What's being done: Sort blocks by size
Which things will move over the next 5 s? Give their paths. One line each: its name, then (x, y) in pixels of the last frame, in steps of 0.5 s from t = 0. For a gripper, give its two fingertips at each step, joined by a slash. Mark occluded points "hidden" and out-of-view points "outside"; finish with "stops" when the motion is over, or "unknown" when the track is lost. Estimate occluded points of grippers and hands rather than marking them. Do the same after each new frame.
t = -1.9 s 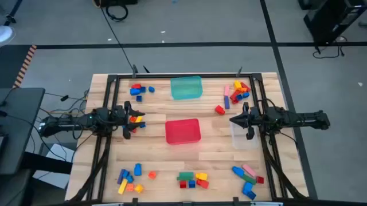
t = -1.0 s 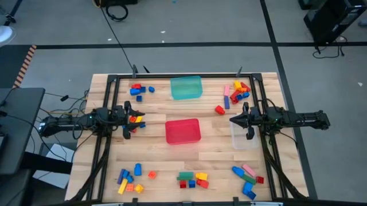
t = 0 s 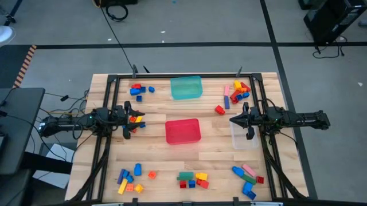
robot's left gripper: (146, 115)/(145, 123) (146, 115)/(145, 123) (145, 115)/(145, 123) (142, 105)/(143, 112) (133, 86)/(139, 90) (125, 90)/(133, 90) (128, 96)/(135, 96) (132, 96)/(139, 97) (136, 97)/(143, 97) (136, 98)/(143, 99) (138, 99)/(142, 100)

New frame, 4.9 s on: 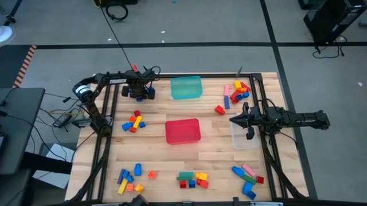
small blue cube: (139, 98) hidden hidden hidden hidden hidden (183, 91) hidden hidden (183, 91) (183, 91)
robot's left gripper: (138, 99)/(142, 99) (146, 96)/(151, 97) (170, 77)/(174, 79) (183, 80)/(187, 83) (182, 86)/(186, 89) (182, 85)/(186, 89) (182, 80)/(186, 84) (181, 78)/(185, 83) (179, 85)/(182, 91) (156, 97)/(161, 102) (141, 112)/(145, 117)

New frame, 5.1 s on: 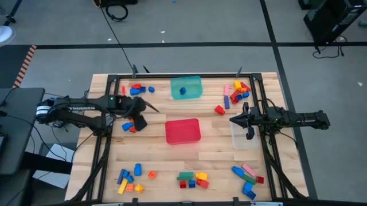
robot's left gripper: (140, 114)/(143, 120) (139, 118)/(142, 124) (142, 119)/(144, 125) (143, 119)/(146, 126) (146, 120)/(147, 124) (149, 117)/(150, 121) (163, 98)/(164, 101) (186, 84)/(188, 87) (191, 86)/(193, 88) (189, 83)/(193, 87) (189, 83)/(194, 87)

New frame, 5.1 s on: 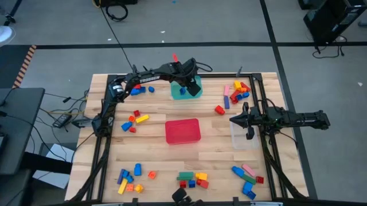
red studded block: (220, 110) (220, 110) (220, 110) (220, 110) (220, 110) (220, 110) (220, 110) (220, 110) (224, 112) (232, 117) (240, 123)
robot's left gripper: (189, 83)/(193, 87) (190, 82)/(193, 87) (181, 88)/(185, 93) (160, 98)/(163, 103) (153, 100)/(156, 106) (154, 104)/(156, 110) stops
robot's right gripper: (229, 120)/(229, 119) (229, 117)/(229, 117) (229, 111)/(229, 111) (222, 97)/(222, 96) (216, 99)/(217, 98) (217, 109)/(222, 103) (217, 111)/(223, 102) (217, 114)/(220, 109) (218, 106)/(221, 102) (240, 108)/(244, 106) (244, 120)/(248, 118)

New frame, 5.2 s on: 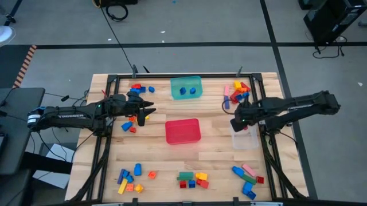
robot's left gripper: (154, 104)/(156, 109) (154, 104)/(156, 109) (154, 104)/(156, 109) (150, 99)/(152, 106) (149, 99)/(151, 106) (148, 100)/(150, 107) (146, 103)/(148, 110) stops
robot's right gripper: (239, 124)/(244, 123) (239, 129)/(244, 128) (238, 130)/(244, 128) (237, 125)/(243, 123) (217, 125)/(220, 123) (205, 154)/(206, 151) (212, 174)/(213, 167) (201, 181)/(204, 169) (204, 175)/(206, 165) stops

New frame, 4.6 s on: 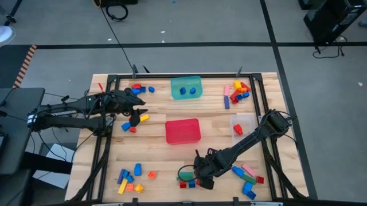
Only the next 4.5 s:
yellow studded block: hidden hidden hidden hidden hidden (243, 129) (243, 140) stops
robot's left gripper: (146, 104)/(148, 110) (146, 104)/(148, 110) (146, 104)/(148, 110) (146, 104)/(148, 110) (146, 105)/(148, 111) (146, 106)/(148, 113) (150, 111)/(153, 117) (144, 132)/(150, 137) (150, 148)/(156, 152) (150, 165)/(157, 168)
robot's right gripper: (204, 175)/(206, 166) (201, 176)/(203, 167) (201, 175)/(202, 166) (203, 171)/(203, 166) (222, 133)/(225, 129) (239, 134)/(243, 133) (239, 137)/(249, 132) (240, 135)/(247, 130) (243, 130)/(249, 126) (243, 126)/(247, 122)

